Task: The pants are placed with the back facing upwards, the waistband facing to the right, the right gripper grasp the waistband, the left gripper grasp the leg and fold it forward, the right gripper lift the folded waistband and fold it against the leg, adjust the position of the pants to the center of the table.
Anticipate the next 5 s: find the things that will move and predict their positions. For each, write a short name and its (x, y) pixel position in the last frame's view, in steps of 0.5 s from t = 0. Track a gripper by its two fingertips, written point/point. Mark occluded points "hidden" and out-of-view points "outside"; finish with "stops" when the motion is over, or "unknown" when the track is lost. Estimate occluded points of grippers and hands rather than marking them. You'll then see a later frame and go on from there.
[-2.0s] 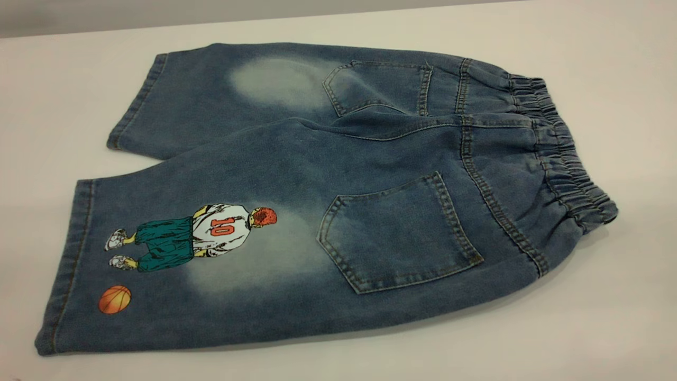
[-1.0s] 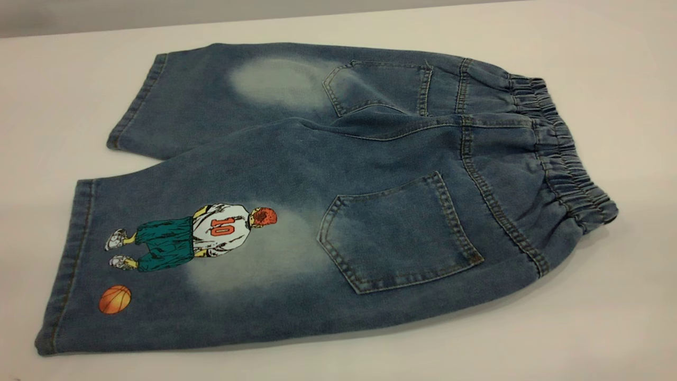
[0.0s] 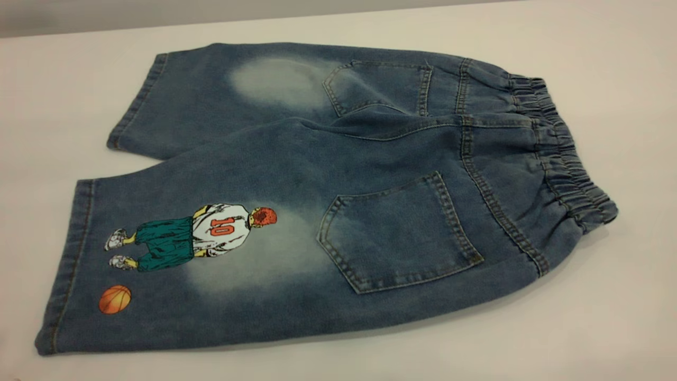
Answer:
right gripper: outside outside outside outside (624, 33)/(665, 88) (605, 114)/(648, 164) (586, 170)/(627, 217) (578, 180)/(608, 217) (570, 189)/(589, 218) (564, 198)/(574, 218) (566, 203)/(575, 219)

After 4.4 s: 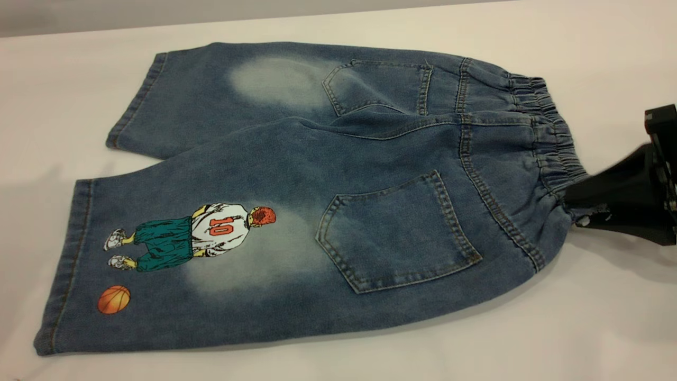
blue denim pants: (315, 195) (315, 195) (315, 195) (315, 195) (315, 195) (315, 195) (315, 195) (315, 194) (315, 194) (321, 192) (328, 154)
left gripper: outside outside (40, 104)/(0, 106) (33, 241)/(0, 246) (36, 307)/(0, 311) (55, 330)/(1, 322) (72, 343)/(11, 340) (74, 342)/(32, 341) (74, 339)/(55, 338) (93, 321)/(69, 323) (84, 205)/(59, 206)
right gripper: (564, 197)/(573, 218) (566, 202)/(574, 219) (568, 206)/(575, 220) (568, 206)/(575, 220) (568, 206)/(575, 220) (568, 206)/(575, 220) (568, 206)/(575, 220) (568, 206)/(575, 220) (568, 206)/(575, 220) (568, 177)/(576, 191) (588, 108)/(597, 122)

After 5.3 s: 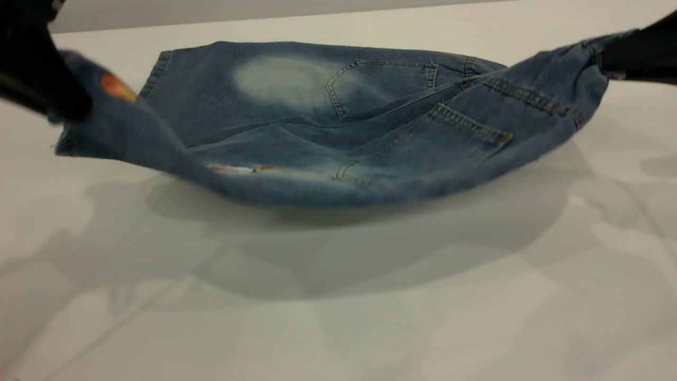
blue denim pants: (333, 124) (312, 80) (321, 74) (330, 69) (332, 67) (330, 68) (323, 71) (323, 83) stops
left gripper: (81, 114)/(56, 116) (92, 48)/(72, 50) (125, 36)/(108, 37) (158, 23)/(144, 23) (172, 23)/(159, 23) (177, 29)/(162, 31) (178, 27)/(158, 30) (184, 29)/(146, 27) (187, 21)/(139, 14) outside outside
right gripper: (600, 58)/(609, 73) (599, 3)/(607, 13) (578, 2)/(586, 9) (558, 0)/(564, 5) (545, 5)/(552, 12) (538, 13)/(545, 23) (531, 0)/(562, 25) (529, 0)/(559, 24) (529, 5)/(561, 42) (529, 36)/(558, 80) (514, 49)/(535, 95)

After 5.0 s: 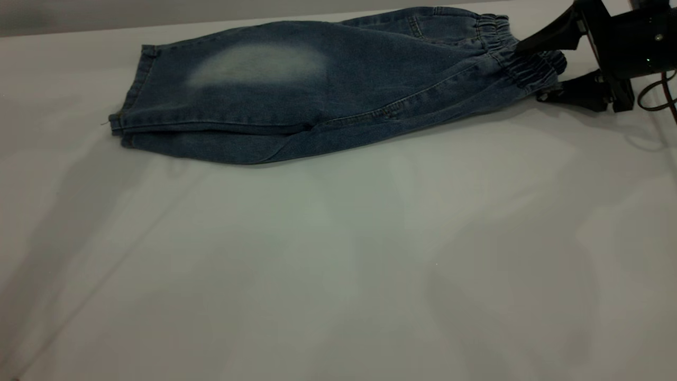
blue denim pants: (323, 87) (318, 86) (313, 85) (313, 84) (308, 84) (303, 85) (294, 86) (286, 89) stops
left gripper: outside outside outside outside (362, 89)/(351, 82) (360, 104)/(349, 98) (359, 105)/(348, 99) (351, 77)/(327, 60) (300, 41)/(265, 15) (259, 45)/(221, 24) (252, 92)/(218, 73)
right gripper: (516, 49)/(537, 96) (486, 52)/(507, 83) (488, 50)/(499, 60) (484, 25)/(495, 37) (479, 12)/(490, 24) (462, 5)/(474, 17) (424, 7)/(436, 18) (410, 7)/(422, 18) stops

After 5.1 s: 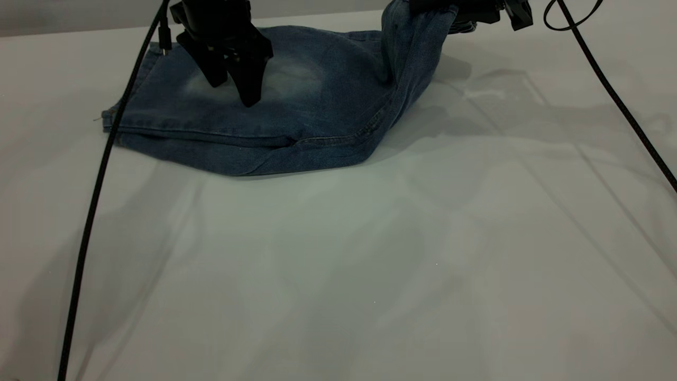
blue denim pants: (282, 91) (271, 86) (254, 85) (252, 86) (249, 87) (242, 90) (231, 95) (219, 108) (190, 117) (187, 119) (175, 122)
left gripper: (251, 104)/(217, 85) (254, 112)/(220, 92) (254, 112)/(220, 92) (253, 77)/(218, 57) outside outside outside outside outside outside outside
right gripper: (410, 5)/(422, 17) outside outside outside outside outside outside (170, 22)/(183, 36) (114, 38)/(137, 54) (87, 24)/(143, 61) (55, 15)/(123, 60)

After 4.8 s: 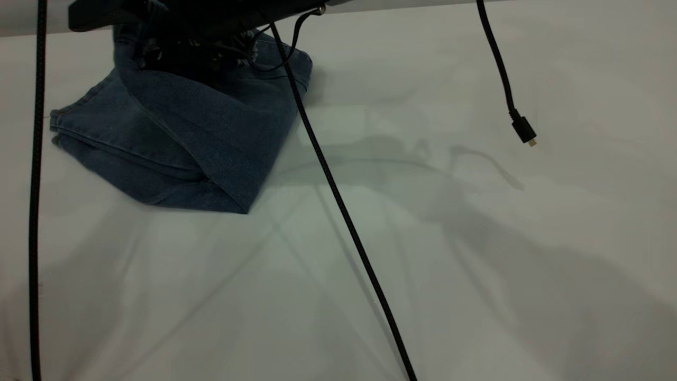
blue denim pants: (185, 119) (162, 127) (164, 132) (166, 137) stops
right gripper: (71, 18)/(135, 58) (36, 12)/(107, 62) (79, 38)/(145, 75) (121, 62)/(181, 87) outside outside outside outside outside outside outside

